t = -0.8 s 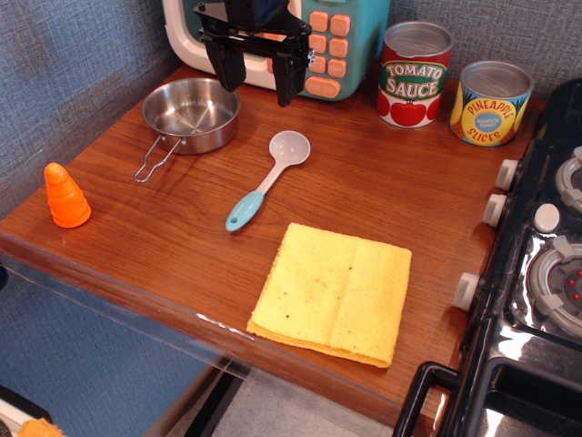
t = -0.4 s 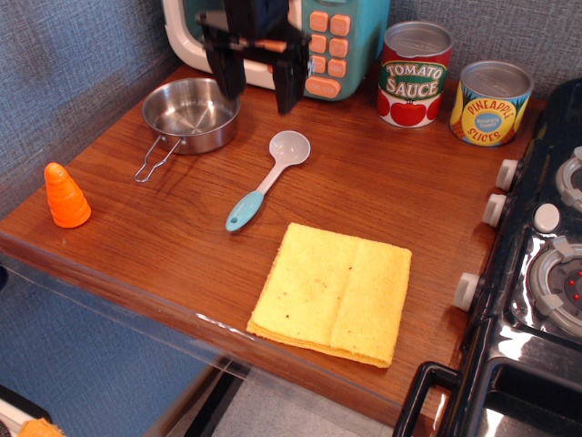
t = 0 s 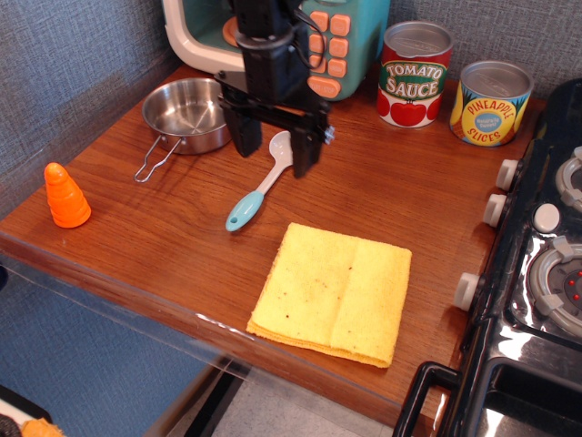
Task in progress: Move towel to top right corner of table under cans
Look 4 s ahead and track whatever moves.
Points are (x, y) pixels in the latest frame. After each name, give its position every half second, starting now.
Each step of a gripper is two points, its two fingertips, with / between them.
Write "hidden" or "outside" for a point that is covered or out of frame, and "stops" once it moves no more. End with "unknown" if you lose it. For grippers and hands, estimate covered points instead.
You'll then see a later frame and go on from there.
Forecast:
yellow towel: (334, 294) (334, 294) (334, 294) (337, 291) (374, 246) (413, 191) (422, 177) (411, 186) (409, 188)
black robot gripper: (246, 156)/(300, 177) (277, 240)/(344, 265) (301, 300)/(370, 329) (305, 303)/(371, 332) (346, 252)/(405, 279) (386, 195)/(438, 219) (395, 181)/(444, 207) (388, 144)/(447, 169) (337, 154)/(401, 181)

